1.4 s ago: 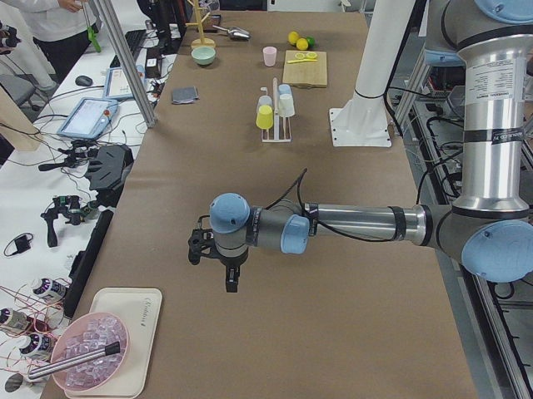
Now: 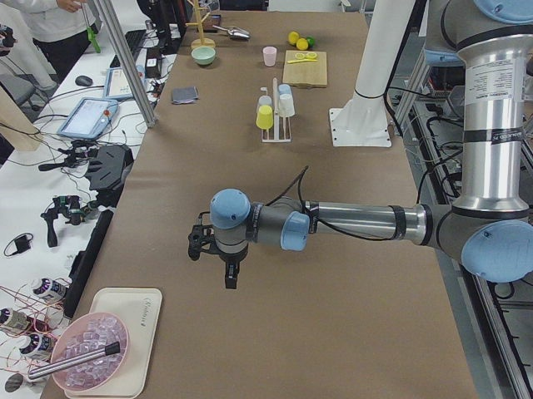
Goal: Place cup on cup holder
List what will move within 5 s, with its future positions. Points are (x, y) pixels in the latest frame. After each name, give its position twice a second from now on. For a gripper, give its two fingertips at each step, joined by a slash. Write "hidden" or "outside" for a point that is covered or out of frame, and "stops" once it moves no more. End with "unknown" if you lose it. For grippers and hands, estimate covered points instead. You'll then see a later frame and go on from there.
robot's left gripper: (233, 283)/(236, 254) (233, 283)/(236, 254) (233, 283)/(236, 254) (233, 283)/(236, 254) (229, 278)/(233, 250) (216, 258)/(222, 233) (203, 243)/(209, 220) (187, 227)/(194, 206) (174, 213)/(180, 193) (180, 200)/(184, 182) (194, 198)/(198, 182)
robot's right gripper: (267, 6)/outside (259, 7)/outside (254, 15)/(255, 7) (251, 26)/(252, 18) (248, 35)/(251, 28) (246, 42)/(250, 35) (244, 48)/(247, 41) (246, 55)/(248, 48) (251, 59)/(253, 51) (254, 58)/(256, 51) (257, 61)/(258, 54)

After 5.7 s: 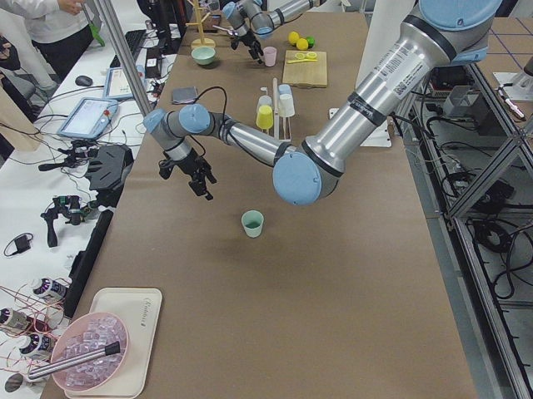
pink cup: (270, 57) (270, 57) (270, 57) (270, 57) (271, 57) (271, 56) (268, 53) (264, 50) (258, 46) (251, 43) (245, 40)
robot's left gripper: (211, 199)/(215, 184) (221, 197)/(224, 182) (227, 209)/(236, 195) (234, 218)/(244, 204) (235, 220)/(249, 206) (237, 224)/(251, 210) (237, 229)/(252, 216) (240, 231)/(255, 218) (242, 232)/(258, 220) (245, 236)/(260, 223) (248, 234)/(259, 225)
robot's right gripper: (261, 63)/(263, 56) (264, 63)/(265, 56) (266, 62)/(268, 55) (268, 64)/(269, 57) (270, 64)/(271, 59) (270, 64)/(272, 59) (268, 62)/(269, 57) (262, 56)/(263, 52) (255, 52)/(255, 49) (248, 49)/(248, 47) (244, 46)/(241, 46)

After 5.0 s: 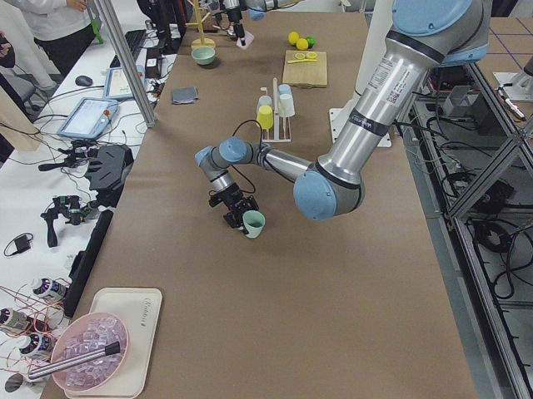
green cup: (253, 224) (247, 222) (233, 209) (212, 196) (193, 181) (180, 161) (166, 141) (168, 117) (171, 93) (174, 70) (188, 69)
pink cup: (245, 40) (242, 38) (239, 33) (239, 29) (238, 27) (237, 26) (236, 24) (238, 30) (240, 37) (242, 43) (246, 51)
robot's left gripper: (248, 234)/(259, 225) (242, 233)/(252, 222) (229, 222)/(239, 210) (208, 206)/(218, 194) (184, 198)/(194, 187) (161, 182)/(170, 170) (152, 144)/(161, 131) (154, 115)/(162, 101) (168, 99)/(176, 83) (169, 80)/(177, 62) (179, 79)/(186, 61)
robot's right gripper: (244, 46)/(241, 46) (241, 42)/(237, 43) (240, 35)/(234, 38) (241, 31)/(234, 34) (241, 29)/(233, 31) (242, 27)/(232, 29) (242, 27)/(231, 29) (245, 31)/(233, 33) (248, 36)/(235, 38) (249, 45)/(235, 47) (252, 54)/(238, 56)

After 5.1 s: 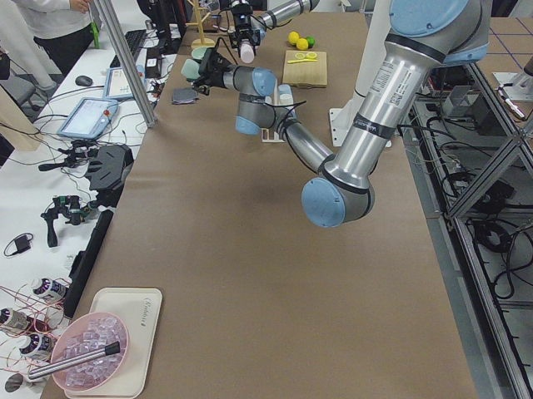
green cup: (192, 70) (216, 75) (228, 76) (239, 76) (259, 83) (267, 86) (273, 89) (276, 91) stops
pink cup: (247, 52) (253, 57) (255, 61) (256, 65) (261, 71) (263, 73) (267, 75) (269, 76) stops
robot's left gripper: (186, 80)/(192, 62) (211, 84)/(217, 68) (229, 88)/(234, 73) (235, 85)/(242, 70) (253, 91)/(259, 76) (264, 97)/(270, 82) (269, 99)/(275, 84) (268, 98)/(273, 84) (267, 98)/(272, 84) (269, 102)/(274, 87) (270, 103)/(275, 89)
robot's right gripper: (254, 55)/(240, 56) (260, 59)/(246, 61) (263, 64)/(250, 65) (265, 71)/(251, 73) (268, 74)/(254, 76) (271, 73)/(257, 75) (272, 74)/(259, 76) (278, 80)/(265, 82) stops

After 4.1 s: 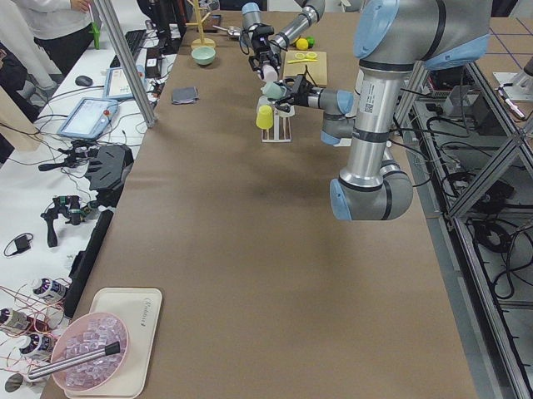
green cup: (273, 91) (275, 93) (277, 95) (279, 96) (282, 99) (286, 102) (288, 108) (290, 117) (290, 118) hidden hidden
pink cup: (270, 74) (271, 76) (271, 78) (272, 80) (274, 82) (275, 84) (275, 84) (273, 82) (273, 83) hidden hidden
robot's left gripper: (268, 99)/(273, 84) (269, 103)/(274, 88) (270, 103)/(275, 89) (273, 104)/(277, 90) (274, 106)/(279, 92) (277, 108)/(281, 94) (277, 110)/(283, 90) (272, 102)/(278, 83) (254, 95)/(261, 74) (234, 90)/(243, 70) (224, 93)/(233, 73)
robot's right gripper: (277, 76)/(264, 78) (276, 74)/(263, 77) (278, 78)/(265, 81) (280, 81)/(266, 85) (282, 84)/(268, 88) (284, 87)/(271, 90) (283, 86)/(270, 90) (281, 84)/(268, 87) (282, 84)/(269, 88) (287, 87)/(274, 91) (287, 87)/(274, 92)

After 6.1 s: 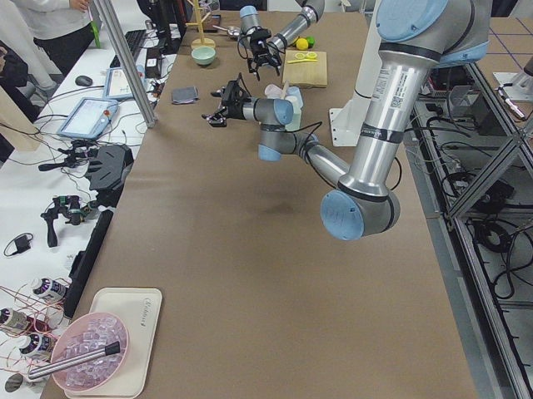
robot's left gripper: (203, 114)/(211, 94) (192, 133)/(199, 112) (188, 153)/(194, 133) (188, 175)/(192, 154) (191, 196)/(193, 174) (194, 213)/(194, 191) (197, 224)/(198, 201) (200, 235)/(202, 211) (207, 244)/(209, 218) (222, 259)/(223, 232) (242, 272)/(244, 244)
robot's right gripper: (279, 76)/(260, 80) (273, 67)/(255, 71) (271, 60)/(254, 64) (271, 55)/(255, 58) (268, 54)/(253, 55) (261, 48)/(247, 46) (253, 38)/(241, 34) (243, 34)/(234, 26) (245, 34)/(239, 26) (250, 31)/(249, 23) (257, 26)/(258, 18)

